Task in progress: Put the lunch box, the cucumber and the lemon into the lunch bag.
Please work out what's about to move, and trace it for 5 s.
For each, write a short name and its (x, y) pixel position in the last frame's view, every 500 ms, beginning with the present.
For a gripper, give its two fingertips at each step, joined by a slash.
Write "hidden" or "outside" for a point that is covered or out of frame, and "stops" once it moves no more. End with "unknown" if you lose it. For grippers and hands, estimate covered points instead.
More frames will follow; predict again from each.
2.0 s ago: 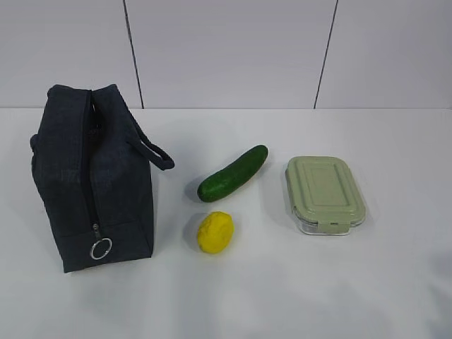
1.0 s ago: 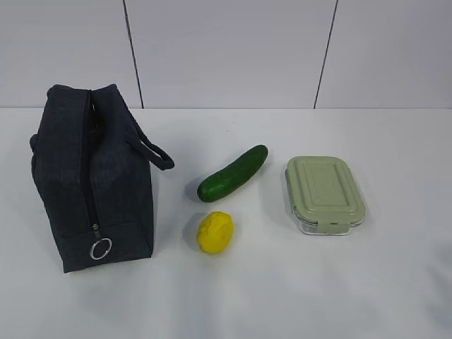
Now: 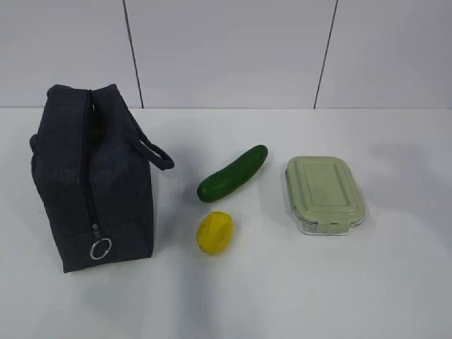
robot's right gripper: outside (429, 149)/outside (349, 132)/(387, 137) (363, 125)/(389, 139) (363, 135)/(382, 151) (362, 152)/(378, 168) (353, 171)/(365, 189) (351, 168)/(363, 185) (345, 169)/(357, 185) (335, 173)/(349, 187) (335, 174)/(349, 188)

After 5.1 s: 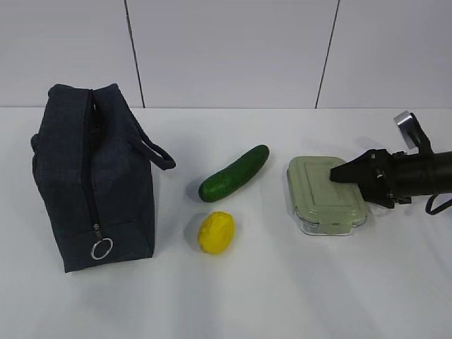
green-lidded glass lunch box: (326, 195) (325, 195) (325, 195) (325, 195) (325, 196) (324, 201) (324, 200) (325, 195) (330, 174) (340, 144) (358, 127)
robot's right gripper: (335, 176)/(349, 189) (336, 175)/(346, 186) (336, 175)/(346, 185) (336, 175)/(346, 185) (336, 175)/(346, 185) (334, 176)/(343, 187) (333, 175)/(342, 186) (333, 174)/(342, 185) (339, 149)/(348, 159) (350, 115)/(359, 129) (365, 92)/(376, 108)

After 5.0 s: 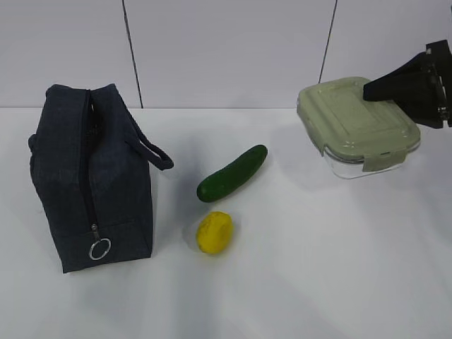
dark blue lunch bag: (96, 178) (96, 178) (96, 178) (96, 178) (96, 178) (94, 178) (94, 178) (103, 176) (117, 172) (126, 169) (129, 169)
green-lidded glass lunch box: (358, 127) (361, 126) (361, 126) (361, 126) (361, 126) (361, 126) (362, 124) (343, 117) (311, 106) (269, 97) (210, 84)
robot's left gripper: outside outside outside outside/(9, 92) (39, 116)/(65, 99) (55, 120)/(72, 109) (68, 116)/(69, 115) (82, 104)/(83, 103) (107, 95)/(107, 94) (98, 102)/(98, 102) (106, 103)/(106, 102)
robot's right gripper: (364, 94)/(375, 109) (367, 90)/(378, 107) (367, 90)/(378, 107) (368, 90)/(379, 107) (368, 89)/(379, 107) (367, 89)/(379, 107) (367, 90)/(378, 107) (376, 75)/(388, 94) (336, 63)/(353, 81) (278, 55)/(299, 73) (225, 55)/(248, 73)

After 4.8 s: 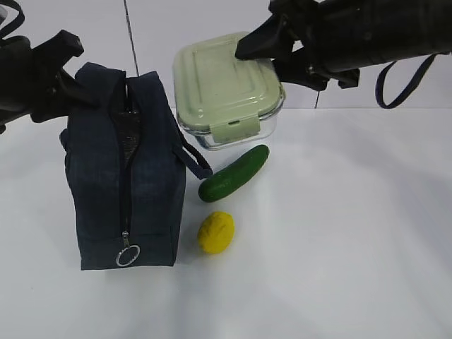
dark blue lunch bag: (126, 169) (136, 167) (123, 167) (124, 169) (134, 174) (138, 177) (133, 178) (130, 179) (117, 180) (107, 184) (103, 187)
green-lidded glass lunch box: (229, 91) (174, 70) (177, 96) (174, 124) (166, 154) (158, 176) (151, 183) (145, 187) (126, 193) hidden hidden
robot's left gripper: (98, 102)/(99, 102) (110, 100)/(110, 100) (109, 99)/(109, 98) (111, 97)/(111, 97) (111, 96)/(111, 95) (110, 101)/(111, 100) (108, 103)/(108, 103) (104, 104)/(104, 103) (79, 108)/(79, 108) (72, 113)/(72, 113) (69, 116)/(69, 116)
robot's right gripper: (244, 49)/(267, 68) (187, 23)/(214, 43) (182, 56)/(207, 72) (187, 74)/(212, 86) (138, 88)/(164, 96) (129, 99)/(154, 106) (183, 81)/(206, 88) (248, 138)/(268, 132) (257, 134)/(277, 126) (263, 125)/(298, 120) (252, 139)/(287, 150)

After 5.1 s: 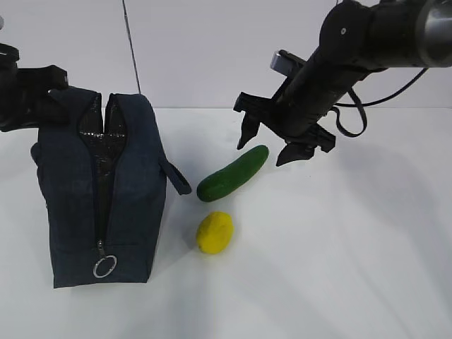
green cucumber: (234, 174) (234, 174) (234, 174) (234, 174) (234, 174) (233, 172) (232, 168) (230, 165) (237, 130) (213, 53) (174, 41)
robot's right gripper: (244, 143)/(278, 157) (231, 140)/(261, 157) (243, 145)/(272, 161) (240, 151)/(267, 168) (236, 152)/(262, 170) (233, 155)/(259, 173) (238, 160)/(254, 171) (235, 153)/(252, 163) (233, 126)/(252, 133) (203, 23)/(224, 34) outside/(188, 4)

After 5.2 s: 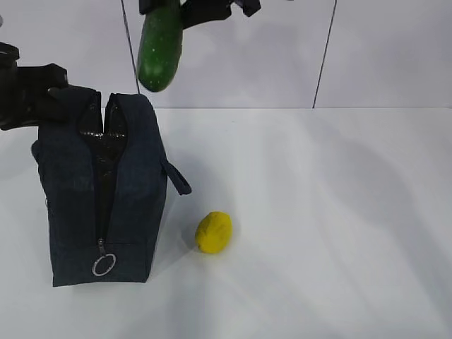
dark blue lunch bag: (103, 187) (103, 187) (103, 187) (103, 187) (110, 184) (112, 179) (109, 174) stops
green cucumber: (162, 37) (165, 98) (144, 106) (128, 114) (126, 115) (126, 124) (127, 141) (120, 150) (112, 157) (114, 179) (114, 179)
robot's left gripper: (68, 114)/(69, 114) (68, 114)/(69, 114) (68, 114)/(69, 114) (69, 113)/(70, 113) (79, 114)/(79, 114) (82, 99)/(82, 98) stops
robot's right gripper: (151, 5)/(176, 21) (142, 76)/(170, 82) (124, 80)/(153, 84) (109, 87)/(137, 93) (109, 90)/(135, 95) (109, 88)/(135, 93) (113, 107)/(139, 112) (96, 111)/(123, 119) (92, 116)/(124, 125) (103, 93)/(135, 104) (191, 39)/(216, 44)

